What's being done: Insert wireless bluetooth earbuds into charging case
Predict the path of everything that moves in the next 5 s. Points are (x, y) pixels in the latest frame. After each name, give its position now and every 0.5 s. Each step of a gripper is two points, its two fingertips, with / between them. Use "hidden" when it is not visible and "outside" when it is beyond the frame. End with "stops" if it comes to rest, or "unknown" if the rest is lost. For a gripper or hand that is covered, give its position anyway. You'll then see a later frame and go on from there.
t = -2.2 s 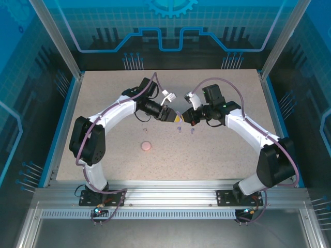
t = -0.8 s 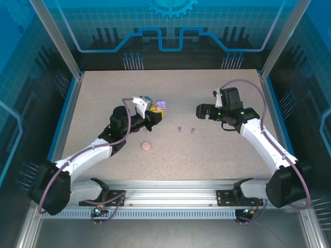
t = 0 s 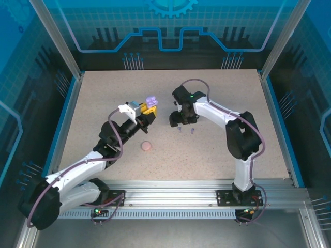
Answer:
purple charging case: (152, 102) (151, 103) (152, 104) (153, 104) (153, 103) (153, 103) (154, 103) (154, 102) (155, 103) (155, 102) (159, 97)
robot's right gripper: (175, 123)/(188, 121) (177, 128)/(185, 126) (176, 127)/(183, 125) (177, 127)/(183, 126) (177, 127)/(182, 126) (177, 128)/(182, 126) (178, 128)/(182, 127) (178, 128)/(182, 127) (181, 129)/(183, 128) (184, 116)/(186, 116) (188, 82)/(190, 82)

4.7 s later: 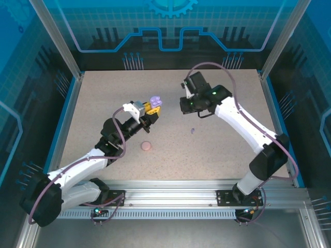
purple charging case: (156, 102) (161, 95) hidden (165, 93) stops
robot's left gripper: (156, 103)/(159, 106) (161, 96)/(164, 98) (165, 92)/(168, 95) (166, 94)/(169, 97) (166, 94)/(169, 98) (166, 95)/(169, 98) (167, 95)/(169, 99) (167, 95)/(170, 99) (168, 95)/(170, 99) (168, 97)/(170, 100) (165, 96)/(167, 99)
robot's right gripper: (185, 105)/(187, 105) (183, 77)/(186, 77) (163, 86)/(166, 84) (173, 87)/(176, 85) (171, 86)/(173, 84) (168, 89)/(171, 87) (167, 90)/(170, 89) (163, 95)/(171, 91) (164, 82)/(180, 76) (195, 76)/(211, 81) (196, 119)/(208, 124)

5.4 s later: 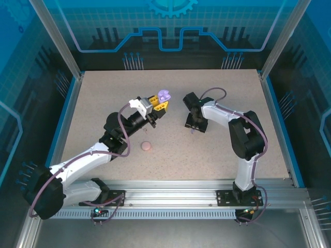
purple earbud: (192, 131) (192, 131) (192, 131) (193, 131) hidden hidden hidden hidden (171, 92) stops
robot's right gripper: (192, 125)/(201, 129) (191, 128)/(198, 130) (192, 128)/(197, 130) (194, 129)/(196, 129) (193, 115)/(195, 116) (197, 88)/(199, 89) (192, 74)/(194, 74) (178, 83)/(180, 82) (175, 87)/(177, 87) stops

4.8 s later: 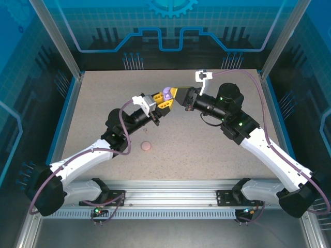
purple charging case: (168, 94) (169, 94) (169, 94) (172, 96) (175, 101) (179, 104) (188, 102) (202, 111) hidden hidden (206, 119)
robot's left gripper: (169, 95)/(172, 98) (170, 95)/(172, 99) (170, 95)/(172, 99) (172, 97)/(174, 100) (176, 101)/(178, 104) (179, 103)/(181, 106) (187, 104)/(190, 106) (207, 113)/(209, 113) (206, 121)/(211, 119) (196, 121)/(206, 121) (170, 102)/(188, 102)
robot's right gripper: (174, 87)/(175, 87) (175, 88)/(177, 88) (173, 90)/(180, 89) (189, 69)/(201, 71) (174, 81)/(187, 83) (187, 96)/(199, 98) (209, 108)/(223, 114) (213, 116)/(227, 122) (212, 117)/(226, 122) (215, 116)/(229, 121) (210, 122)/(225, 127)

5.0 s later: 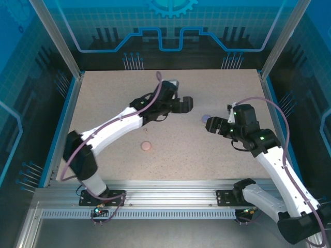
pink charging case: (146, 146) (146, 146) (146, 146) (146, 146) (153, 146) (170, 146) (186, 146) stops
robot's left gripper: (170, 102)/(189, 102) (131, 109)/(147, 104) (106, 107)/(118, 95) (101, 110)/(112, 97) (104, 107)/(114, 95) (116, 107)/(125, 95) (144, 115)/(156, 107) (152, 114)/(165, 108) stops
robot's right gripper: (210, 121)/(225, 127) (180, 137)/(197, 140) (143, 135)/(160, 138) (137, 142)/(151, 144) (140, 144)/(150, 146) (154, 144)/(162, 144) (184, 145)/(191, 145) (183, 146)/(193, 146) stops

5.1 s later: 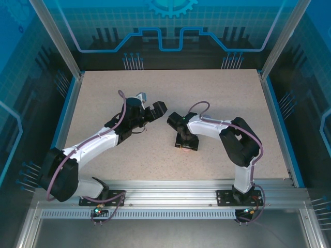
pink charging case: (186, 147) (187, 141) (188, 135) (188, 129) (182, 121) (176, 120) (175, 119) (174, 118) (175, 117) (177, 119) (177, 121)
robot's left gripper: (152, 113)/(165, 106) (151, 114)/(164, 107) (150, 115)/(163, 111) (160, 122)/(171, 121) (170, 125)/(178, 125) (170, 123)/(177, 122) (172, 120)/(176, 120) (174, 119)/(175, 119) (174, 120)/(176, 119) (177, 119)/(178, 119) (177, 123)/(178, 123)
robot's right gripper: (183, 145)/(193, 147) (183, 145)/(193, 148) (185, 144)/(192, 147) (186, 122)/(192, 127) (181, 116)/(186, 122) (174, 115)/(179, 122) (172, 115)/(177, 122) (172, 114)/(177, 121) (182, 96)/(191, 109) (191, 117)/(202, 121) (179, 120)/(190, 121)

